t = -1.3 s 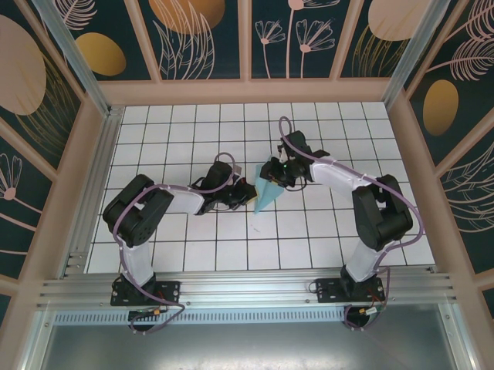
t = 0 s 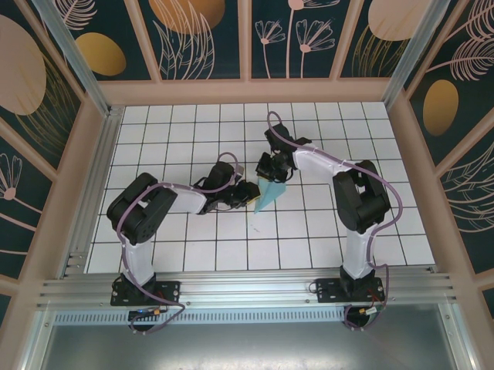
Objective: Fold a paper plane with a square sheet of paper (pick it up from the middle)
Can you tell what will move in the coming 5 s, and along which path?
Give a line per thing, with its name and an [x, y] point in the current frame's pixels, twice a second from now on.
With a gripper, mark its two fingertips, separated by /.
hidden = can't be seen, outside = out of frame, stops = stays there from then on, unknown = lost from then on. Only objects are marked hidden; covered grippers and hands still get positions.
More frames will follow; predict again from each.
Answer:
robot's left gripper: [258, 196]/[261, 194] [255, 197]/[255, 197] [258, 202]/[258, 202] [257, 205]/[257, 205] [257, 205]/[257, 205] [256, 204]/[257, 204] [249, 198]/[252, 197] [252, 192]/[255, 190] [250, 195]/[253, 192] [255, 195]/[259, 192] [258, 193]/[261, 190]

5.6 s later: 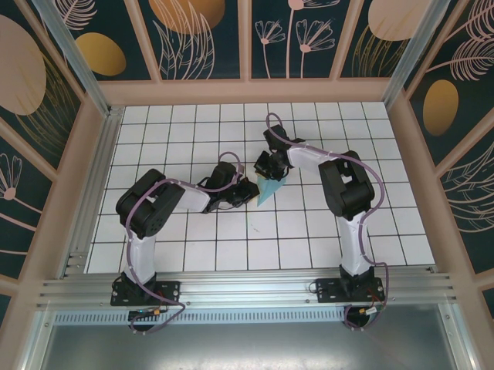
robot's right gripper: [259, 174]/[260, 175] [259, 174]/[260, 175] [259, 173]/[260, 174] [261, 162]/[265, 164] [262, 182]/[263, 182] [261, 188]/[262, 188] stops

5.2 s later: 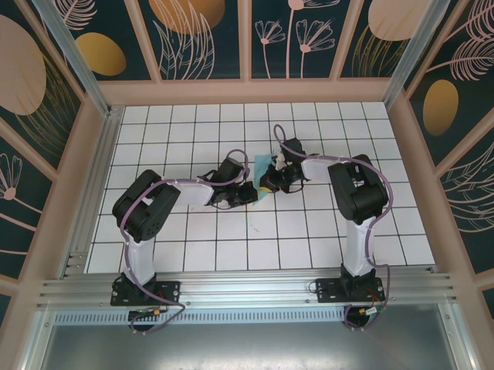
robot's right gripper: [260, 188]/[260, 188] [259, 187]/[259, 187] [259, 187]/[259, 187] [259, 187]/[259, 187] [258, 186]/[258, 186] [257, 173]/[257, 174] [258, 155]/[259, 155] [260, 175]/[261, 175] [257, 179]/[257, 179] [260, 163]/[260, 164] [270, 143]/[271, 144]

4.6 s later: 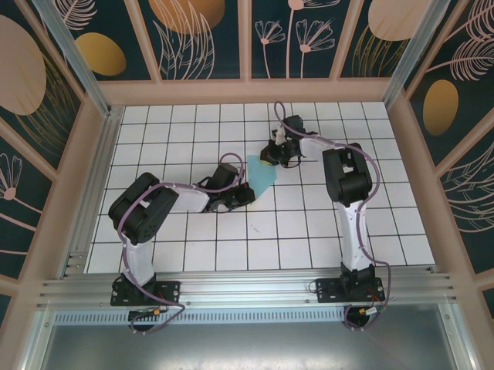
robot's left gripper: [253, 200]/[253, 200] [253, 200]/[253, 200] [253, 200]/[253, 200] [252, 201]/[253, 201] [249, 177]/[249, 177] [252, 178]/[252, 178] [250, 177]/[250, 177] [250, 178]/[250, 178] [250, 178]/[250, 178] [250, 179]/[251, 178] [244, 175]/[251, 171]
robot's right gripper: [261, 160]/[261, 160] [272, 143]/[272, 143] [262, 174]/[262, 174] [259, 177]/[259, 177] [259, 177]/[259, 177] [259, 177]/[259, 177] [259, 177]/[259, 177] [251, 196]/[251, 196] [247, 201]/[248, 201] [257, 198]/[259, 199] [275, 173]/[281, 177]

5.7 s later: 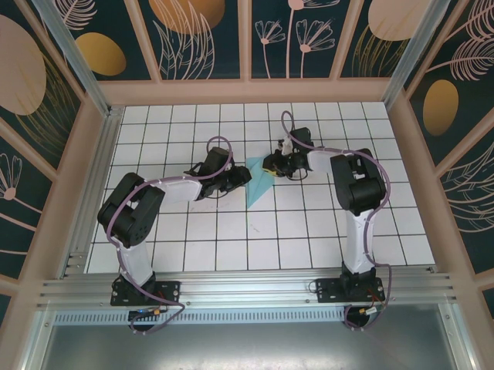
light blue folded paper: [259, 177] [258, 178] [262, 180] [265, 181] [265, 185] [266, 188] [266, 189] [268, 190] [272, 189] [268, 187] [258, 186]
robot's left gripper: [242, 181]/[249, 177] [239, 182]/[247, 177] [242, 176]/[253, 175] [252, 175]/[264, 178] [248, 184]/[261, 190] [247, 180]/[258, 187] [248, 180]/[256, 185] [253, 184]/[255, 185] [254, 189]/[255, 189] [254, 175]/[254, 175] [249, 191]/[249, 191]
robot's right gripper: [262, 168]/[266, 170] [261, 167]/[261, 167] [264, 164]/[265, 165] [268, 165]/[268, 165] [268, 168]/[268, 168] [269, 169]/[269, 169] [269, 174]/[269, 174] [268, 173]/[269, 173] [271, 152]/[281, 168] [300, 143]/[313, 158] [295, 156]/[306, 164]

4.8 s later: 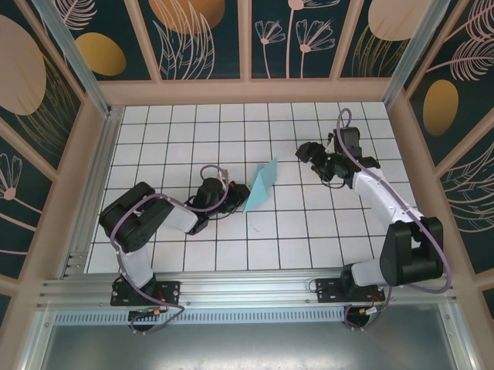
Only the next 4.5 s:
light blue folded paper: [261, 185] [253, 187] [246, 193] [240, 193] stops
robot's left gripper: [251, 190]/[251, 190] [243, 195]/[245, 192] [233, 200]/[235, 195] [218, 200]/[225, 189] [224, 199]/[231, 194] [229, 196]/[232, 194] [227, 198]/[228, 198] [227, 197]/[227, 197] [227, 197]/[228, 197] [231, 198]/[235, 195]
robot's right gripper: [298, 154]/[312, 167] [276, 173]/[280, 175] [257, 181]/[258, 182] [253, 179]/[254, 180] [252, 178]/[253, 179] [252, 178]/[253, 179] [254, 176]/[257, 177] [245, 193]/[246, 193] [246, 198]/[246, 198] [247, 199]/[247, 199]

